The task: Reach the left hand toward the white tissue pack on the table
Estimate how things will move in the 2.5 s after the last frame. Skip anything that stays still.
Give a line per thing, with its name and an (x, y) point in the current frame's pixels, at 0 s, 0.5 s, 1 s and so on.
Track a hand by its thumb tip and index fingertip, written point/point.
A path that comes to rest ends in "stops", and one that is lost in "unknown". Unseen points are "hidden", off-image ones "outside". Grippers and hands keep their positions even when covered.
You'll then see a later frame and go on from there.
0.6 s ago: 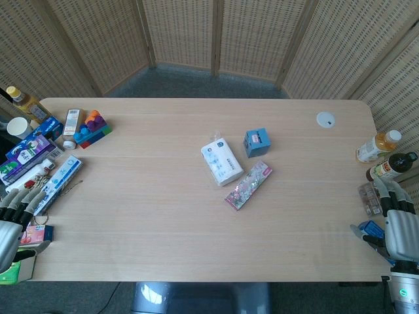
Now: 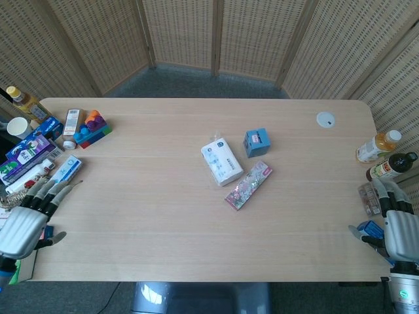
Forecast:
white tissue pack: (222, 162) (222, 162) (222, 162) (222, 162) (219, 159) (213, 156)
left hand: (65, 233)/(72, 186) (129, 199)/(156, 162) (182, 186)/(203, 158) (208, 178)/(227, 153) (213, 173)/(230, 151) (209, 169)/(225, 150)
right hand: (349, 226)/(375, 179) (351, 226)/(377, 178) (356, 223)/(386, 176) stops

